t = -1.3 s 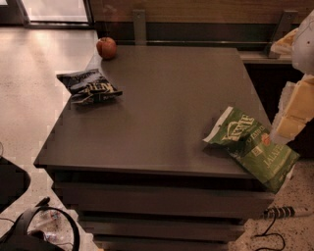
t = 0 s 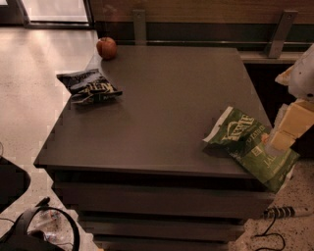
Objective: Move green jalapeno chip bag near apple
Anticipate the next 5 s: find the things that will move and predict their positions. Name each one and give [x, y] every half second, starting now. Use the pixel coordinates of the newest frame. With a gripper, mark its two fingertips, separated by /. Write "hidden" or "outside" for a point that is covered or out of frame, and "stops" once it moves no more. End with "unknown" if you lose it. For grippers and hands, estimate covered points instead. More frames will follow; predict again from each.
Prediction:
green jalapeno chip bag: [253, 146] [253, 146] [253, 146] [253, 146] [252, 148] [252, 148] [252, 148] [248, 143] [246, 125] [242, 99] [231, 67]
robot gripper: [271, 152]/[276, 80] [265, 163]/[272, 96] [257, 174]/[266, 110] [250, 172]/[259, 118] [244, 161]/[249, 132] [243, 157]/[245, 142] [243, 155]/[244, 145] [241, 149]/[241, 140] [239, 130]/[239, 122] [236, 104]/[237, 96] [225, 73]/[225, 65]

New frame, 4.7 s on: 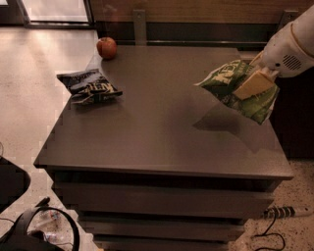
green jalapeno chip bag: [240, 90] [227, 56] [222, 45] [204, 42] [186, 40] [174, 42] [165, 44] [156, 42] [152, 41] [150, 42] [148, 48]
robot gripper: [235, 95]/[235, 87] [221, 61]/[221, 53] [216, 50]/[216, 42] [199, 47]/[199, 39] [182, 44]/[182, 37] [170, 46]/[170, 40] [160, 48]/[160, 42] [152, 46]/[152, 40] [148, 46]/[148, 40] [146, 47]/[146, 40] [143, 52]/[145, 39]

